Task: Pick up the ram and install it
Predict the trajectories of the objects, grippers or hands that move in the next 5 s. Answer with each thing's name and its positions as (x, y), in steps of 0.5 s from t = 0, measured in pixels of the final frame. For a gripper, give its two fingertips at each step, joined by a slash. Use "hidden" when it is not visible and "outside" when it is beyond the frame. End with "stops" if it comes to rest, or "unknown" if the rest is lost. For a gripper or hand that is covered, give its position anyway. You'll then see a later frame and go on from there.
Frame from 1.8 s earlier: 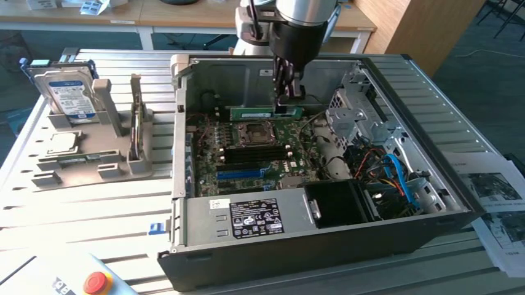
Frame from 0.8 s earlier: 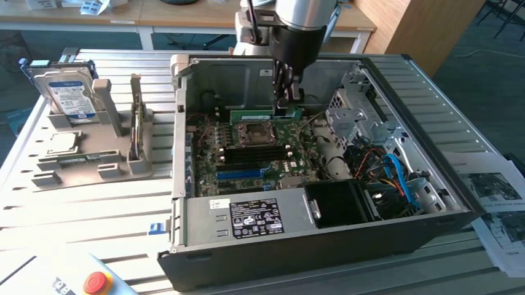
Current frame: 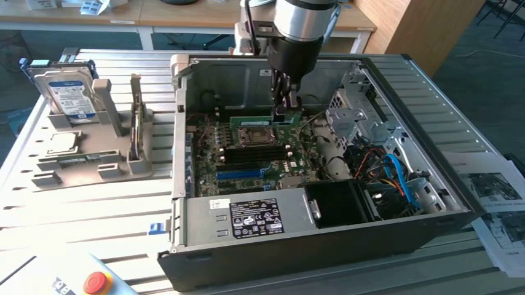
green RAM stick: (265, 121) (265, 124) (264, 126) (264, 128) (263, 130) (262, 132) (262, 134) (261, 136) stops
gripper: (277, 120)/(277, 121) (276, 122)/(276, 123) (276, 124)/(276, 125) (275, 127)/(275, 128) (274, 130)/(274, 130) (274, 132)/(274, 132) (273, 133)/(273, 134) (273, 135)/(273, 136) stops

